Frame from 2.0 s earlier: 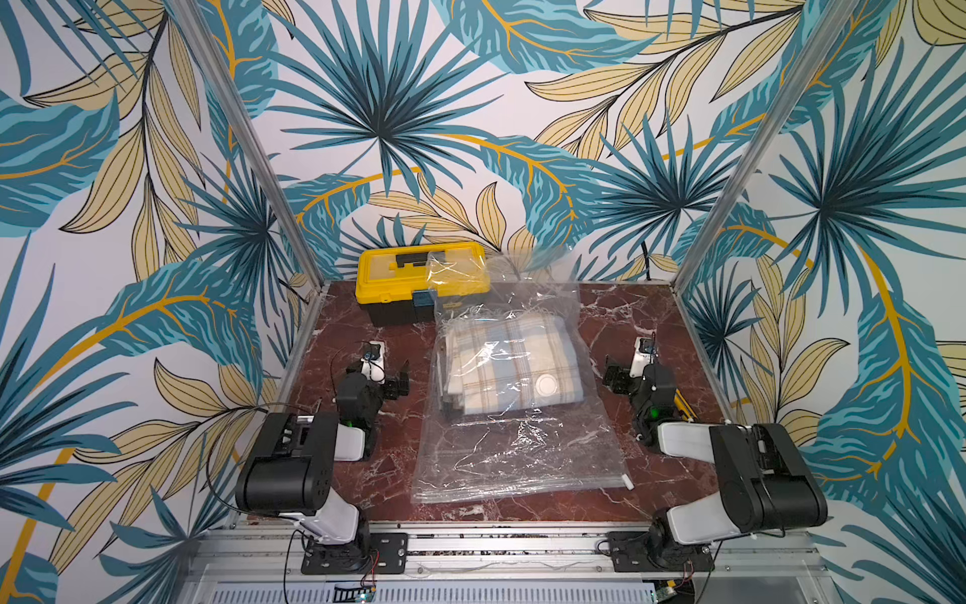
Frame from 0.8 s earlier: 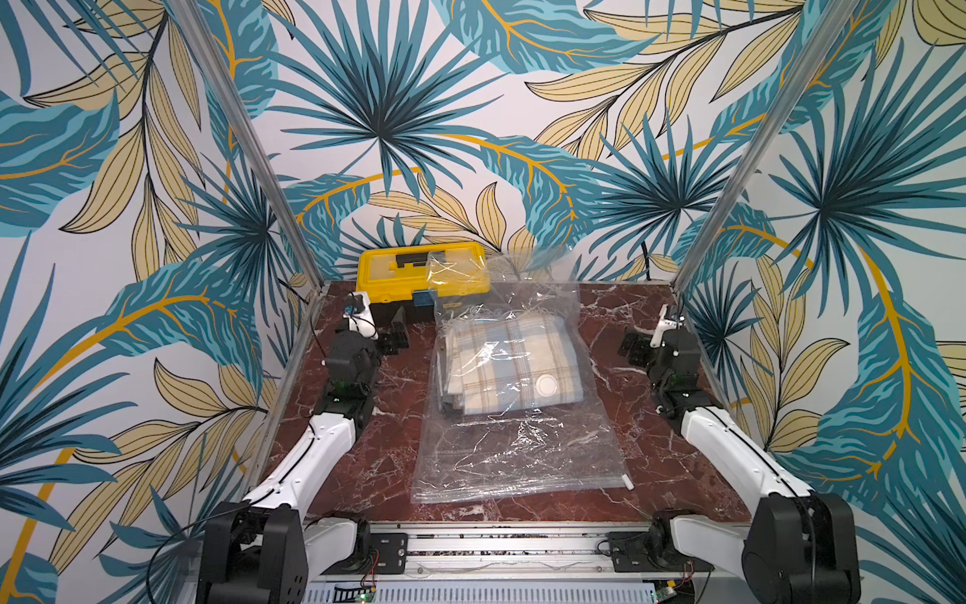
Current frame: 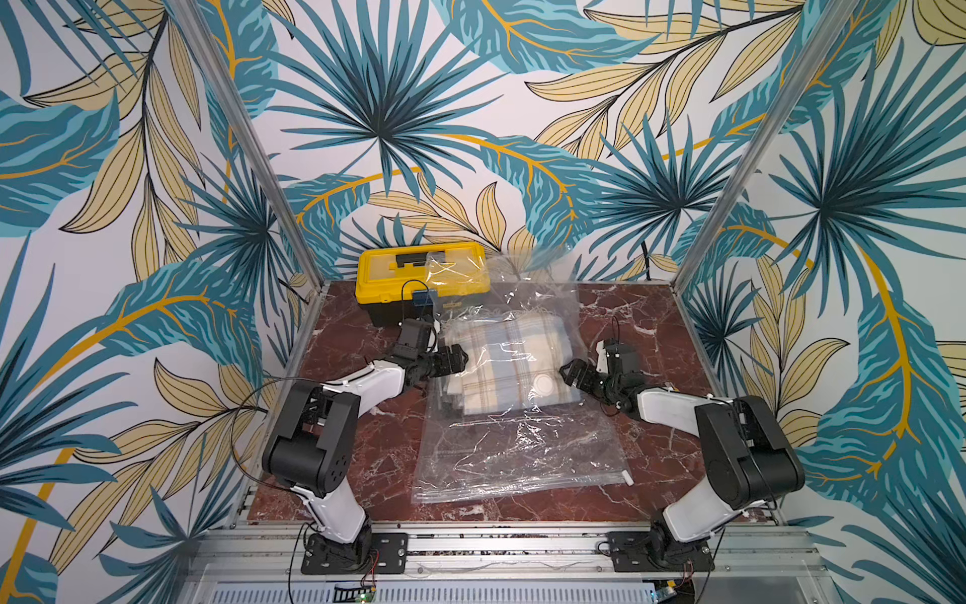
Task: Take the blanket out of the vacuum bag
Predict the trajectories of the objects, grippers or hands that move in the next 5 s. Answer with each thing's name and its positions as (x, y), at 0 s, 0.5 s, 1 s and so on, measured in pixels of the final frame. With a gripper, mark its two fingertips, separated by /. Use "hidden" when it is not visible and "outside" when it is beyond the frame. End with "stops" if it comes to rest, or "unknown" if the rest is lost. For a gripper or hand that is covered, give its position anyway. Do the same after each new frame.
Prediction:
clear plastic vacuum bag: (515, 387) (515, 385) (509, 384) (491, 372) (488, 370) (497, 379) (511, 393) (515, 403) (503, 406) (490, 405) (482, 402)
cream and blue plaid blanket: (510, 364) (509, 361) (486, 352) (468, 346) (475, 353) (482, 364) (491, 377) (493, 387) (482, 391) (474, 391) (472, 391)
yellow and black toolbox: (423, 282) (423, 282) (423, 282) (408, 280) stops
robot's left gripper: (439, 365)/(467, 358) (462, 371)/(480, 367) (515, 414)/(536, 415) (503, 413)/(527, 415) (447, 352)/(478, 360) (401, 324)/(434, 324) (441, 345)/(441, 345) (456, 401)/(456, 401) (422, 399)/(422, 399) (404, 400)/(404, 400) (398, 381)/(414, 368)
robot's right gripper: (561, 371)/(587, 384) (545, 357)/(567, 367) (534, 346)/(557, 354) (508, 332)/(529, 336) (507, 331)/(530, 333) (508, 334)/(532, 336) (512, 340)/(537, 341) (511, 336)/(536, 338) (484, 332)/(506, 332) (520, 321)/(552, 319) (565, 387)/(600, 393)

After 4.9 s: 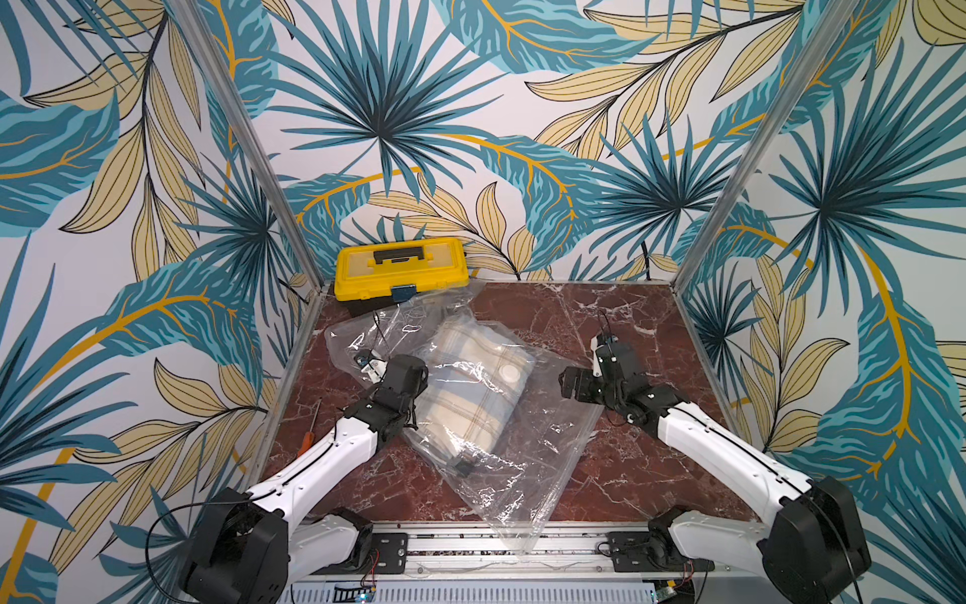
robot's left gripper: (398, 383)/(412, 370) (427, 379)/(450, 376) (410, 368)/(443, 369) (567, 416)/(590, 444) (573, 433)/(592, 461) (591, 429)/(612, 455) (579, 424)/(593, 441) (573, 422)/(590, 441) (580, 430)/(580, 430) (547, 387)/(547, 387) (534, 353)/(534, 353)
robot's right gripper: (561, 378)/(596, 382) (581, 413)/(615, 423) (584, 395)/(621, 404) (632, 367)/(667, 386) (661, 370)/(692, 395) (655, 366)/(683, 390) (652, 367)/(679, 391) (648, 369)/(675, 393) (648, 368)/(674, 391) (641, 360)/(663, 381) (575, 363)/(592, 374)

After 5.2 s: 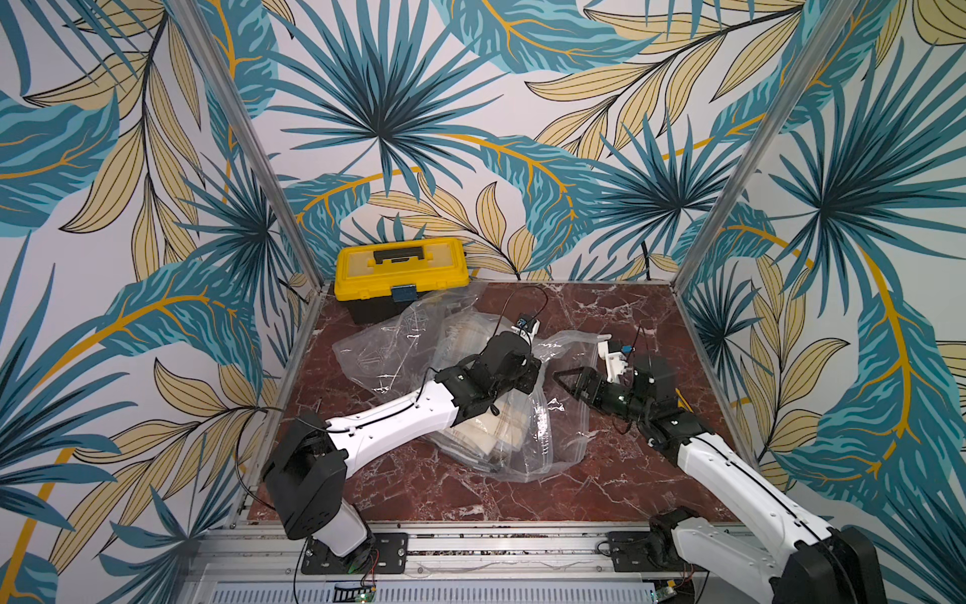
clear plastic vacuum bag: (478, 385) (473, 384) (469, 384) (469, 384) (466, 384) (466, 384) (464, 384) (461, 383) stops
cream and blue plaid blanket: (481, 388) (481, 388) (481, 388) (480, 388) (480, 388) (480, 388) (480, 388) (481, 389) (498, 391) (544, 383) (583, 376)
robot's left gripper: (530, 356)/(530, 356) (514, 351)/(514, 351) (511, 353)/(511, 353) (511, 355)/(511, 355) (514, 356)/(514, 356) (509, 361)/(509, 361) (503, 361)/(503, 361) (497, 357)/(497, 357) (484, 354)/(484, 354) (477, 364)/(477, 364) (467, 375)/(467, 375)
robot's right gripper: (555, 376)/(572, 387) (525, 390)/(543, 401) (518, 384)/(528, 391) (517, 379)/(520, 381) (521, 376)/(521, 376) (511, 380)/(521, 384) (507, 384)/(513, 387) (510, 378)/(510, 378) (543, 374)/(543, 374) (587, 332)/(587, 332) (634, 316)/(634, 317)

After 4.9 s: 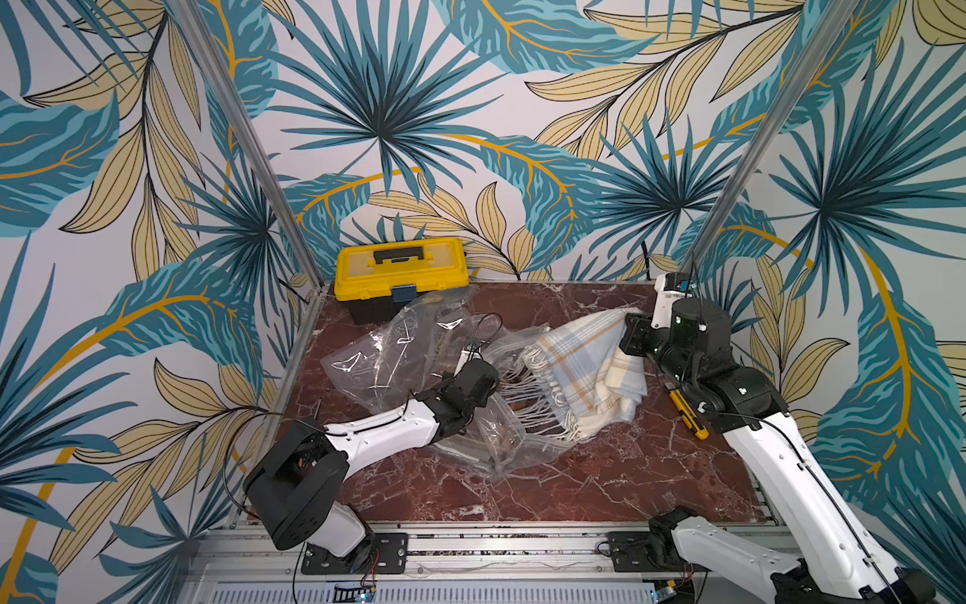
cream and blue plaid blanket: (581, 376) (591, 376) (627, 380) (639, 390) (640, 393) (640, 393) (641, 394) (628, 393) (612, 350) (629, 316) (646, 336)
robot's left gripper: (469, 373)/(469, 373) (459, 380)/(459, 380) stops
robot's right gripper: (628, 316)/(629, 316) (646, 319)/(647, 319) (669, 324)/(669, 324) (685, 349)/(687, 350) (639, 353)/(673, 360) (597, 413)/(629, 415) (607, 424)/(628, 422) (597, 411)/(598, 411) (596, 310)/(597, 311) (652, 265)/(653, 265) (669, 297)/(670, 298)

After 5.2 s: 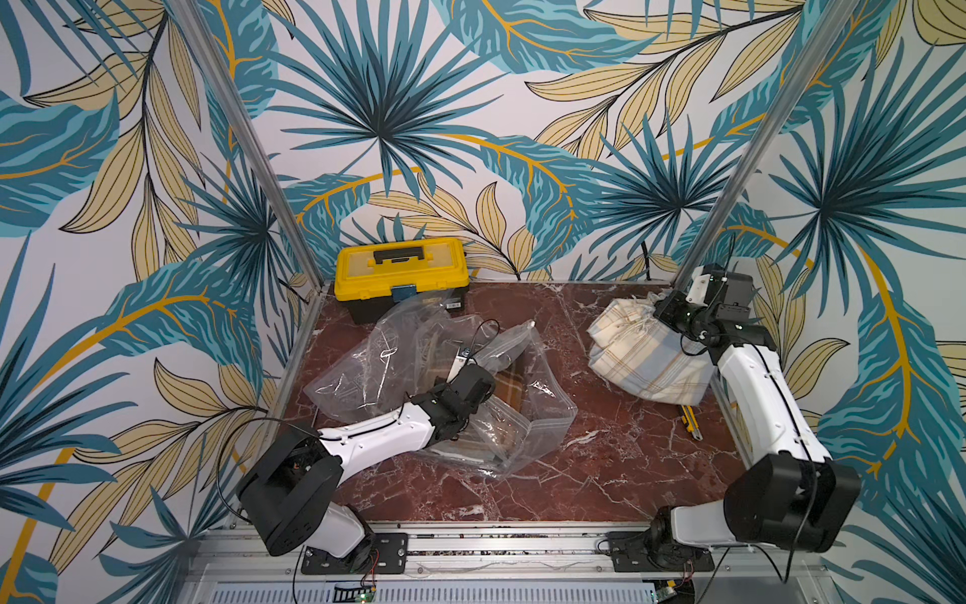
cream and blue plaid blanket: (649, 352) (636, 336) (624, 324) (617, 319) stops
robot's left gripper: (458, 379)/(458, 379) (454, 376)/(454, 376) (451, 377)/(451, 377) (448, 377)/(448, 377) (450, 377)/(450, 377) (455, 376)/(455, 376) (460, 375)/(460, 375) (471, 372)/(471, 372) (469, 372)/(469, 372) (481, 370)/(481, 370) (486, 365)/(486, 365)
robot's right gripper: (657, 304)/(658, 305) (633, 298)/(634, 298) (611, 282)/(612, 282) (596, 269)/(605, 276) (624, 276)/(649, 292) (630, 322)/(653, 343) (636, 339)/(659, 363) (607, 282)/(634, 296) (578, 293)/(596, 309) (574, 296)/(591, 310) (601, 317)/(625, 331)

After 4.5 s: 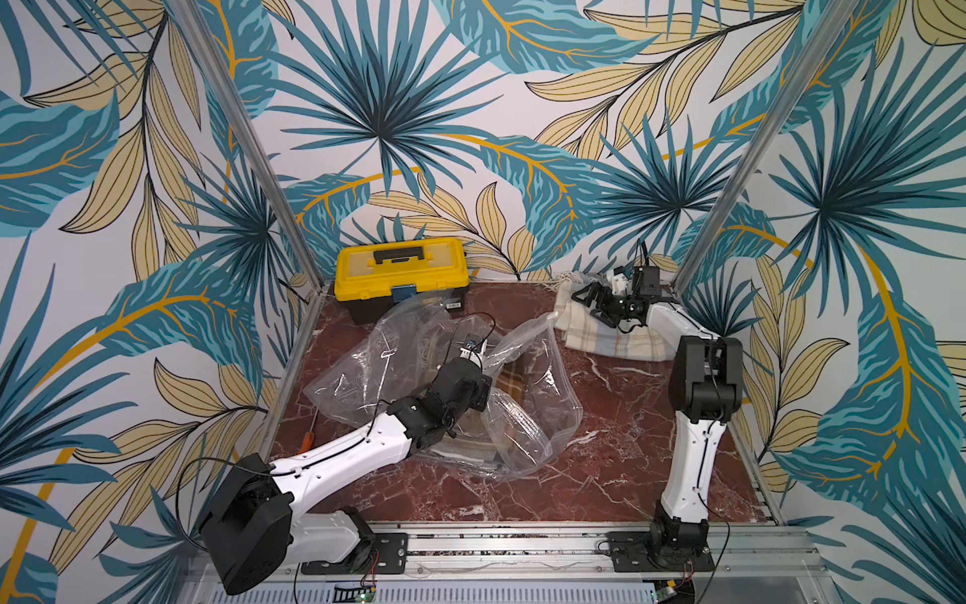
clear plastic vacuum bag: (451, 387) (452, 387) (453, 387) (450, 387) (445, 387) (442, 387) (437, 387) (430, 388) (435, 386) stops
brown plaid blanket: (478, 397) (478, 397) (478, 397) (478, 397) (478, 397) (478, 397) (476, 397) (474, 397) (480, 394) (492, 391) (507, 387)
robot's right gripper: (574, 296)/(591, 310) (601, 317)/(625, 331) (574, 364)/(596, 375) (524, 385)/(547, 393) (506, 379)/(523, 389) (498, 382)/(514, 392) (494, 385)/(503, 391) (489, 385)/(490, 386) (492, 372)/(493, 372) (501, 364)/(502, 364) (525, 361)/(526, 361)

